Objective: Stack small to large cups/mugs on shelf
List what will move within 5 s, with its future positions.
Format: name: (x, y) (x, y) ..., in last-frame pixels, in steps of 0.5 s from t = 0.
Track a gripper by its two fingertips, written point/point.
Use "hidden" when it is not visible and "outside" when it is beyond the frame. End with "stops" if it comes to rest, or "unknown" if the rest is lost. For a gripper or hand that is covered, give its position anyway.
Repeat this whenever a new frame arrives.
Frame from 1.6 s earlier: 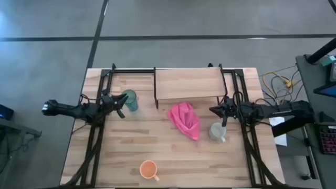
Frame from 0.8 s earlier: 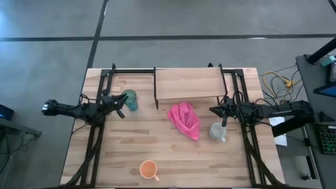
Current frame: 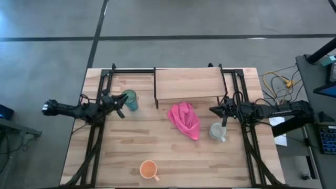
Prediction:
robot's left gripper: (128, 96)/(129, 97) (128, 96)/(129, 97) (121, 87)/(122, 89) (110, 75)/(112, 77) (109, 71)/(110, 73) (108, 73)/(110, 75) (113, 76)/(116, 82) (125, 91)/(128, 96) (121, 101)/(124, 105) (124, 96)/(128, 100) (130, 94)/(133, 97)
robot's right gripper: (209, 109)/(209, 109) (209, 109)/(209, 109) (209, 106)/(209, 106) (212, 101)/(212, 101) stops

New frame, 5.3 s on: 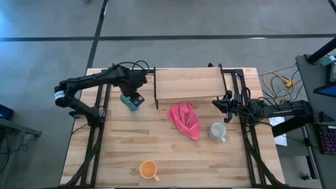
teal plastic cup: (130, 100) (130, 100) (130, 100) (130, 98) (132, 97) (134, 88) (138, 76) (146, 65) (154, 70) (158, 75) (160, 78)
robot's left gripper: (132, 96)/(136, 99) (133, 96)/(137, 100) (134, 97)/(137, 100) (135, 98)/(136, 99) (136, 98)/(136, 98) (139, 90)/(139, 90) (135, 77)/(135, 77) (142, 68)/(142, 68) (150, 75)/(150, 75) (153, 80)/(153, 80) (154, 81)/(154, 81)
robot's right gripper: (212, 101)/(212, 101) (212, 101)/(212, 101) (212, 101)/(212, 101) (212, 101)/(212, 101) (212, 101)/(212, 101) (212, 101)/(212, 101) (212, 101)/(212, 101) (212, 101)/(212, 101) (212, 101)/(212, 101) (214, 96)/(214, 96) (214, 83)/(214, 83)

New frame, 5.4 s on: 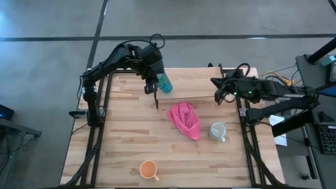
teal plastic cup: (162, 80) (164, 79) (165, 79) (166, 80) (167, 80) (168, 78) stops
robot's left gripper: (158, 82)/(158, 82) (159, 81)/(159, 81) (160, 81)/(160, 81) (162, 83)/(162, 83) (163, 81)/(163, 81) (165, 79)/(165, 79) (167, 80)/(167, 80) (168, 78)/(169, 79) (168, 76)/(168, 78) (166, 76)/(167, 78) (164, 74)/(165, 76)
robot's right gripper: (210, 79)/(210, 79) (197, 81)/(197, 81) (182, 82)/(182, 82) (179, 81)/(179, 81) (177, 82)/(177, 82) (175, 83)/(175, 83) (175, 83)/(175, 83) (175, 83)/(175, 83) (173, 84)/(173, 84) (172, 87)/(172, 87) (175, 84)/(175, 84)

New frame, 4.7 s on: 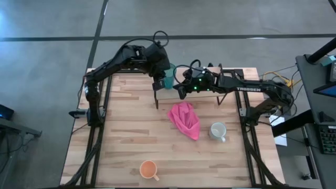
robot's left gripper: (165, 74)/(165, 76) (163, 74)/(163, 76) (150, 85)/(151, 86) (151, 95)/(152, 96) stops
robot's right gripper: (173, 87)/(173, 87) (179, 83)/(179, 83) (196, 84)/(196, 84) (200, 83)/(200, 83) (198, 90)/(199, 87) (213, 108)/(214, 107) (218, 117)/(219, 115) (218, 120)/(220, 117) (220, 123)/(222, 120) stops

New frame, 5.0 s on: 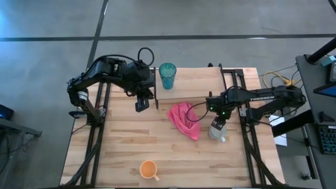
white mug: (217, 132) (217, 132) (208, 126) (199, 120) (197, 108) (195, 97) (194, 88) (194, 85) (192, 84) (191, 83) (190, 82)
robot's right gripper: (218, 125)/(220, 122) (217, 125)/(219, 123) (217, 124)/(217, 123) (205, 119)/(205, 119) (203, 100)/(203, 100) (198, 86)/(198, 86) (198, 79)/(198, 79) (198, 79)/(198, 78) (196, 78)/(197, 77) (193, 76)/(194, 75) (192, 76)/(193, 75)

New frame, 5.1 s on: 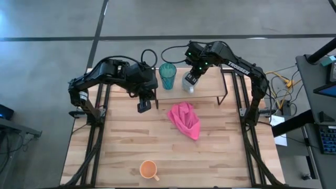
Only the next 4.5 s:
robot's left gripper: (155, 97)/(155, 98) (155, 97)/(155, 98) (155, 97)/(155, 98) (155, 97)/(155, 98) (152, 105)/(153, 106) (152, 110)/(152, 112) (145, 144)/(146, 145) (138, 163)/(139, 164) stops
robot's right gripper: (192, 76)/(193, 75) (191, 76)/(193, 74) (191, 73)/(193, 71) (193, 72)/(195, 70) (189, 87)/(190, 86) (186, 114)/(187, 112) (190, 131)/(189, 128) (196, 143)/(196, 140) (194, 140)/(194, 138) (192, 141)/(192, 139)

